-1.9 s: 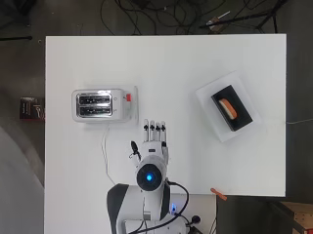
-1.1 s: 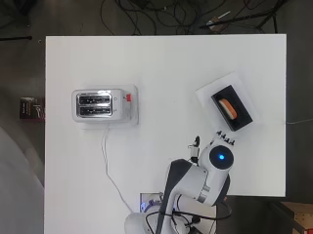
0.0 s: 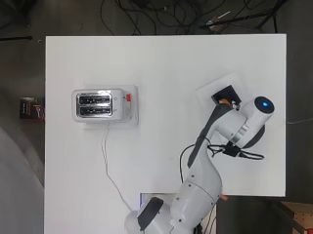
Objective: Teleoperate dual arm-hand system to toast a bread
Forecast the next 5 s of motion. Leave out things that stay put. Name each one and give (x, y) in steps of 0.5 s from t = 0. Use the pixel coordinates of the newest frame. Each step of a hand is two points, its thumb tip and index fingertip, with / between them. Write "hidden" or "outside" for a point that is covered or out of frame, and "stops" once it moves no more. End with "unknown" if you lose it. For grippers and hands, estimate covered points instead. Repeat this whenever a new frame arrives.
slice of bread: (228, 109) (228, 108) (222, 104) (205, 100) (148, 92) (100, 88) hidden (95, 97) (95, 98) (95, 100) (95, 101)
five-fingered robot hand: (220, 113)/(232, 103) (224, 112)/(232, 106) (220, 111)/(227, 102) (204, 108)/(211, 98) (146, 100)/(150, 89) (97, 95)/(100, 84) (94, 101)/(96, 91) (95, 103)/(98, 90) (104, 98)/(111, 82) (112, 93)/(125, 74) (120, 87)/(138, 65)

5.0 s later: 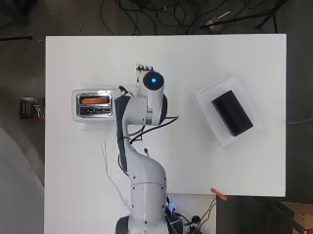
five-fingered robot hand: (120, 87)/(138, 65) (127, 88)/(143, 68) (130, 93)/(140, 72) (127, 95)/(135, 76) (127, 96)/(137, 79) (129, 97)/(140, 81) (130, 97)/(143, 80) (130, 96)/(142, 75) (130, 97)/(143, 75) (130, 97)/(144, 81) (130, 98)/(138, 83)

